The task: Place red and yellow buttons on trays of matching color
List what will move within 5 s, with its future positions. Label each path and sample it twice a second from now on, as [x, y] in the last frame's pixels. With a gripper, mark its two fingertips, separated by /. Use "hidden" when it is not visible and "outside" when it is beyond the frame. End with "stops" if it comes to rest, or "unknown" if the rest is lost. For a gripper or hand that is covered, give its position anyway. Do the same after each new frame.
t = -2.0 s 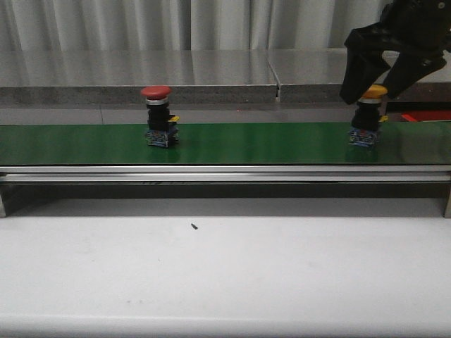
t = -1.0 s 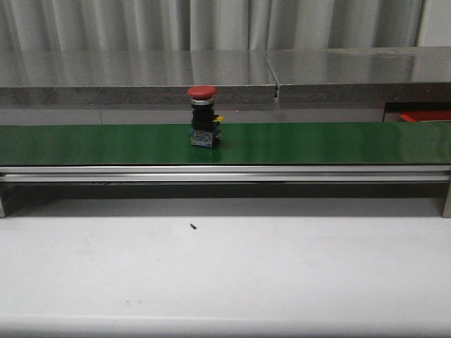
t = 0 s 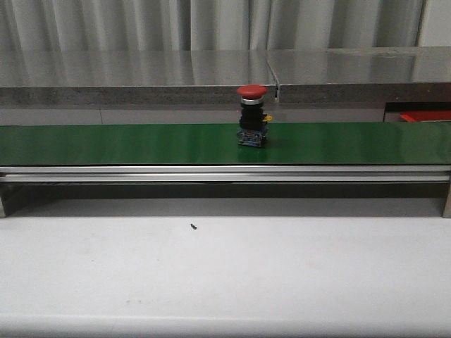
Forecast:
red push button: [253, 116] [277, 116] [303, 115] [327, 115] [353, 115] [380, 86] [407, 58] hidden hidden hidden hidden
robot's right gripper: outside outside outside [440, 63]/outside [360, 91]/[393, 89] [363, 104]/[383, 101] [399, 45]/[419, 44] outside [445, 108]/outside [444, 109]/outside [438, 113]/outside

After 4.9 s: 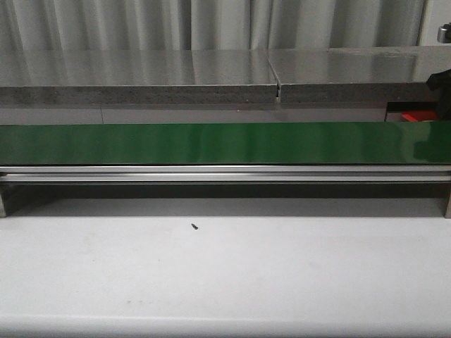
robot's right gripper: [441, 114]/outside [439, 97]/outside outside outside outside outside outside stops

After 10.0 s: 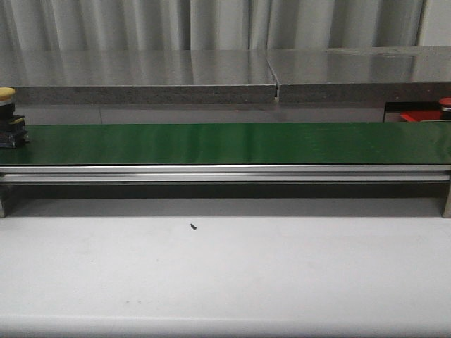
yellow push button: [8, 118] [29, 118] [51, 118] [75, 117] [101, 117] [128, 117] [152, 117] [174, 116] [197, 116] [222, 116] [247, 116]

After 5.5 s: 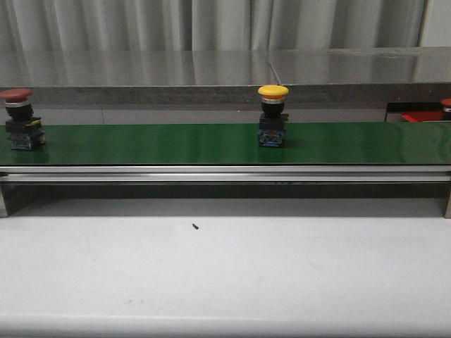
yellow push button: [273, 116] [297, 116] [323, 115] [348, 115] [374, 115] [409, 102] [440, 90] hidden hidden hidden hidden
red push button: [22, 120] [45, 120] [68, 119] [93, 119] [118, 118] [143, 118] [167, 118] [191, 118] [216, 118] [241, 118] [267, 118]
robot's right gripper: outside outside outside outside [389, 93]/[429, 93] [376, 109]/[399, 109] outside outside stops

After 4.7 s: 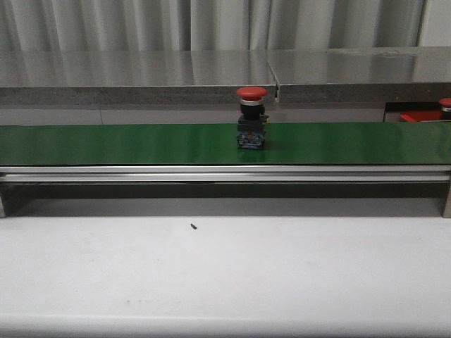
red push button: [252, 118] [277, 118] [302, 117] [329, 117] [354, 117] [375, 117] [393, 85] hidden hidden hidden hidden
robot's right gripper: outside outside outside outside [373, 99]/[401, 97] [361, 106]/[381, 106] [427, 31]/[448, 34] outside outside outside outside

